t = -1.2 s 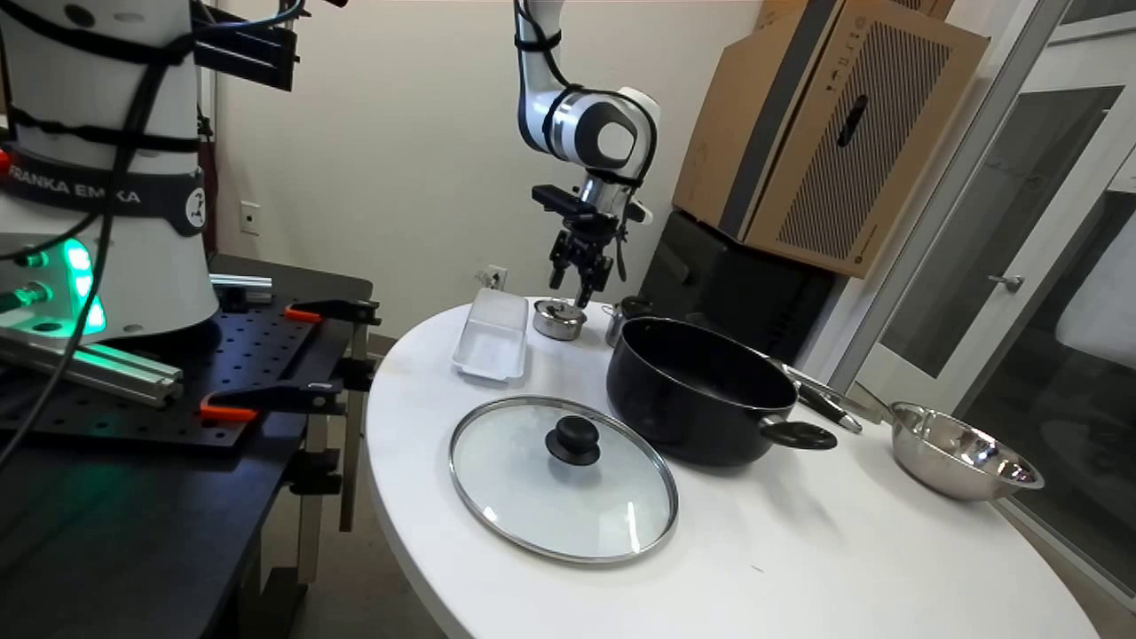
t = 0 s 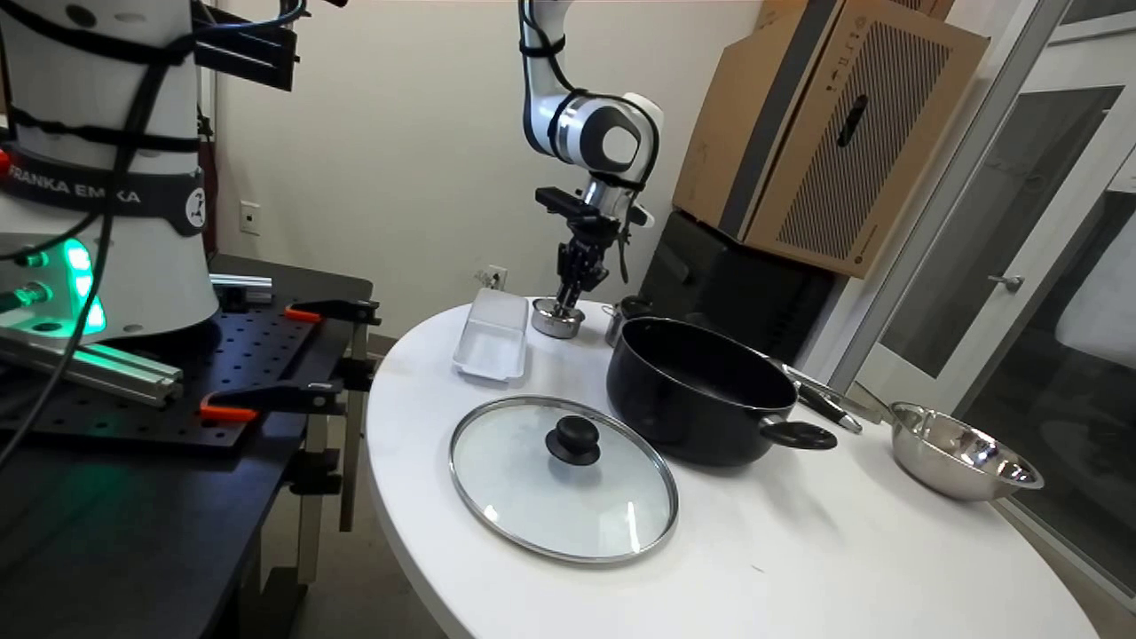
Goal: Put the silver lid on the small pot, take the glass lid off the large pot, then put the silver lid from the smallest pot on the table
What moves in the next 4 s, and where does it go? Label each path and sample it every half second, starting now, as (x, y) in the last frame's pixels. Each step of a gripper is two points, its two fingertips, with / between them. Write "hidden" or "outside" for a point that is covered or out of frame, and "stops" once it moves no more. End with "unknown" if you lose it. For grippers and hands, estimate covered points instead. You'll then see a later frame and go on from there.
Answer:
small silver lid: (559, 311) (562, 308) (572, 301) (575, 303) (568, 324) (561, 346) (557, 366) stops
gripper: (568, 308)/(562, 304) (568, 308)/(563, 304) (587, 292)/(581, 288) (582, 301)/(577, 297) (577, 331)/(573, 327) (567, 342)/(564, 337) (567, 360)/(563, 356) (572, 368)/(565, 360) (585, 357)/(569, 340)

